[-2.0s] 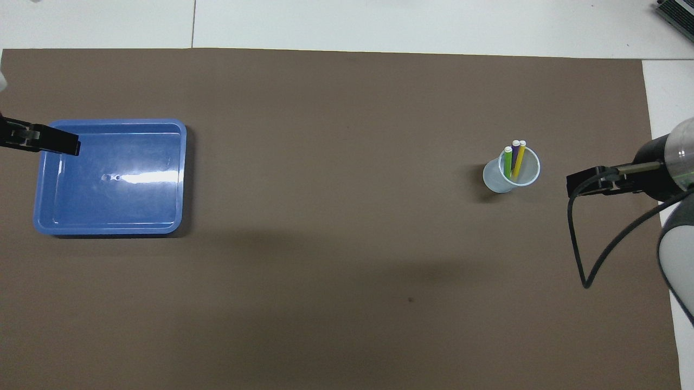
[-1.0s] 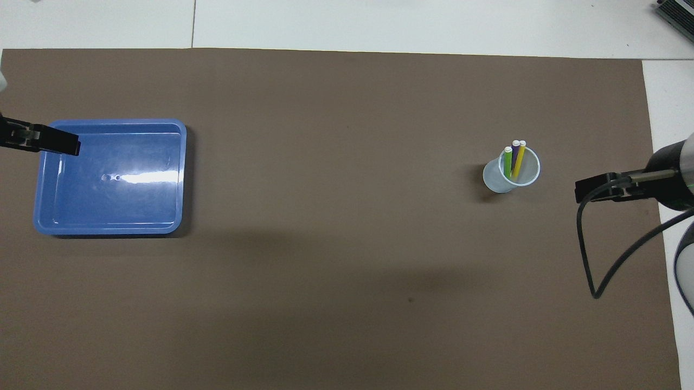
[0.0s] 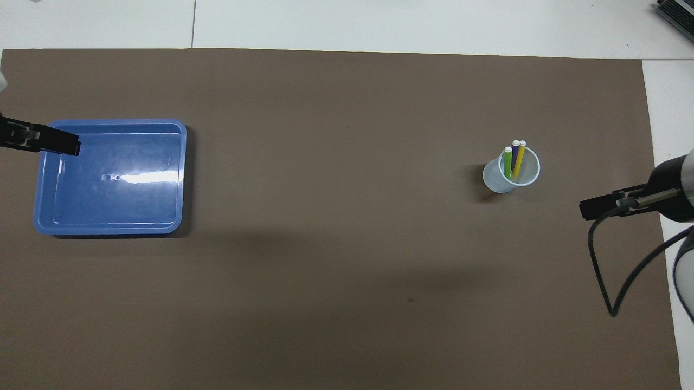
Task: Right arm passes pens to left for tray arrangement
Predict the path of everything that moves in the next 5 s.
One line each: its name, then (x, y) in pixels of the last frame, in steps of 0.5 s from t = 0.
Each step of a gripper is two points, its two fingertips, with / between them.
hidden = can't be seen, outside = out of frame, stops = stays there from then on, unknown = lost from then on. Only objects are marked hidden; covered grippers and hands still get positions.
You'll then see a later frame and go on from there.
robot's right gripper: (643, 201)/(585, 212) (623, 162)/(572, 181) (607, 117)/(559, 135) (597, 77)/(555, 95) (595, 55)/(554, 76) (565, 64)/(529, 92) (533, 76)/(517, 116) (516, 109)/(514, 144) (512, 122)/(515, 152) (511, 129)/(515, 152) (511, 137)/(514, 154)

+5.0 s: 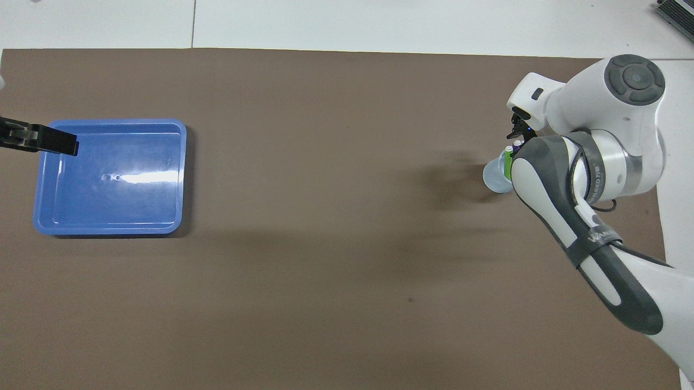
purple pen: (514, 158) (514, 158) (515, 158) (519, 157) (530, 155) (538, 151) (525, 156) (470, 164) (407, 161) (359, 154) (310, 159)
robot's left gripper: (70, 147)/(5, 138) (64, 147)/outside (64, 146)/outside (68, 147)/(3, 138) (70, 147)/(6, 137) (74, 148)/(10, 141) (83, 154)/(19, 156) (117, 171)/(65, 194) (153, 182)/(119, 224) (190, 177)/(174, 226) (211, 153)/(210, 205)
robot's right gripper: (512, 137)/(515, 153) (514, 141)/(517, 155) (517, 145)/(518, 153) (527, 146)/(528, 154) (537, 146)/(537, 154) (553, 137)/(550, 145) (547, 148)/(540, 153) (494, 155)/(486, 157) (425, 155)/(416, 154) (379, 151)/(370, 145) (326, 160)/(318, 153)

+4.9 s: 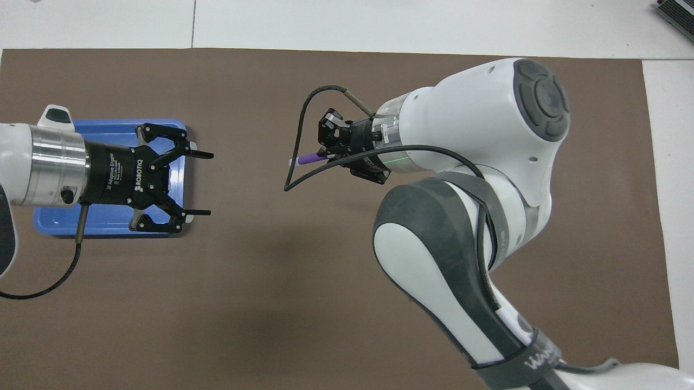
purple pen: (313, 158) (293, 163) (279, 170) (268, 182) (270, 189) (273, 192) (273, 192) (273, 192) (271, 192) (260, 190) (244, 204)
robot's left gripper: (207, 157)/(204, 209) (222, 135)/(228, 185) (250, 148)/(257, 194) (250, 149)/(257, 187) (250, 154)/(257, 190) (257, 166)/(261, 209) (265, 179)/(266, 210) (267, 186)/(267, 197) (267, 184)/(268, 194) (261, 182)/(261, 191) (242, 194)/(241, 203)
robot's right gripper: (333, 159)/(326, 152) (308, 165)/(300, 158) (293, 173)/(286, 165) (282, 185)/(275, 177) (284, 194)/(277, 185) (284, 195)/(277, 187) (284, 195)/(277, 186) (284, 196)/(277, 188) (283, 197)/(276, 188) (300, 202)/(275, 173) (349, 209)/(308, 174)

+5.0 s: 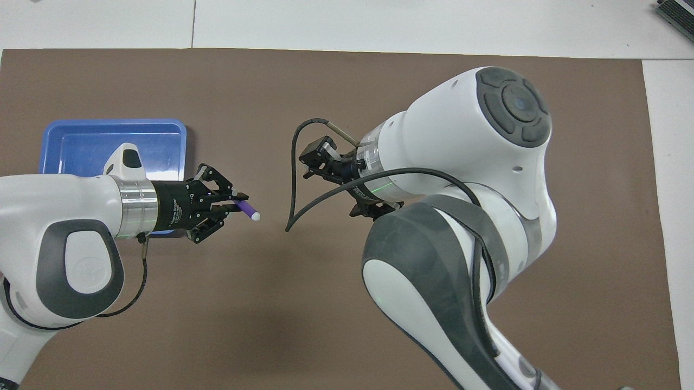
purple pen: (243, 206) (174, 211) (139, 211) (92, 185) (83, 176) (70, 168) (69, 168) (72, 169) stops
robot's left gripper: (240, 195)/(238, 204) (170, 198)/(164, 203) (131, 198)/(124, 200) (95, 175)/(87, 175) (81, 166)/(74, 166) (73, 161)/(65, 160) (72, 160)/(65, 159) (75, 162)/(68, 161) (75, 163)/(67, 162) (76, 165)/(67, 164) (84, 167)/(50, 163)
robot's right gripper: (354, 210)/(311, 177) (414, 201)/(366, 183) (480, 196)/(426, 195) (504, 173)/(456, 182) (503, 174)/(466, 182) (509, 170)/(478, 182) (522, 167)/(493, 180) (523, 170)/(501, 180) (521, 167)/(501, 177) stops

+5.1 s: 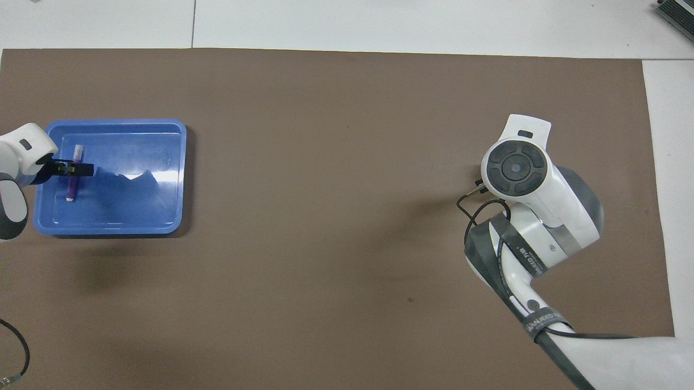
yellow pen: hidden hidden hidden hidden hidden (514, 208) (491, 200) (449, 186) (408, 172) (356, 164) (317, 156)
robot's left gripper: (87, 167)/(49, 163) (97, 163)/(58, 159) (117, 154)/(74, 154) (120, 155)/(75, 157) (119, 154)/(75, 164) (153, 163)/(117, 188) (184, 162)/(160, 203) (220, 154)/(203, 200) (267, 148)/(256, 196) (307, 140)/(301, 191) (314, 135)/(311, 180)
robot's right gripper: (517, 168)/(503, 175) (513, 169)/(506, 173) (512, 168)/(505, 172) (519, 162)/(511, 167) (516, 171)/(508, 175) (514, 184)/(505, 188) (514, 211)/(504, 211) (462, 193)/(453, 190) (426, 168)/(418, 162) (362, 163)/(355, 157) (334, 158)/(327, 151)

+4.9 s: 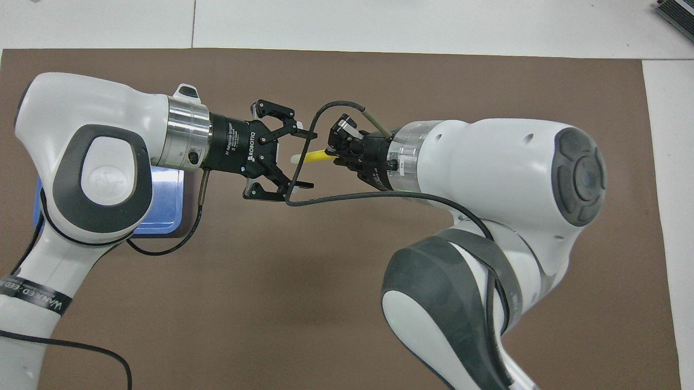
yellow pen: (318, 156) (313, 157) (313, 158) (313, 160) (308, 166) (273, 184) (215, 189) (152, 181) (111, 173) (108, 169) (105, 167)
robot's left gripper: (312, 135)/(309, 181) (309, 138)/(309, 180) (311, 146)/(311, 177) (311, 155)/(311, 164) (310, 158)/(310, 167) (280, 180)/(277, 188) (214, 183)/(207, 187) (158, 168)/(150, 170) (115, 166)/(108, 165) (110, 161)/(103, 160) (108, 161)/(101, 160)
robot's right gripper: (338, 157)/(331, 150) (333, 158)/(327, 151) (333, 158)/(327, 151) (333, 160)/(326, 153) (345, 168)/(321, 141) (369, 168)/(332, 134) (432, 159)/(389, 144) (484, 144)/(443, 142) (545, 134)/(508, 130) (571, 134)/(539, 128) (565, 135)/(535, 132)

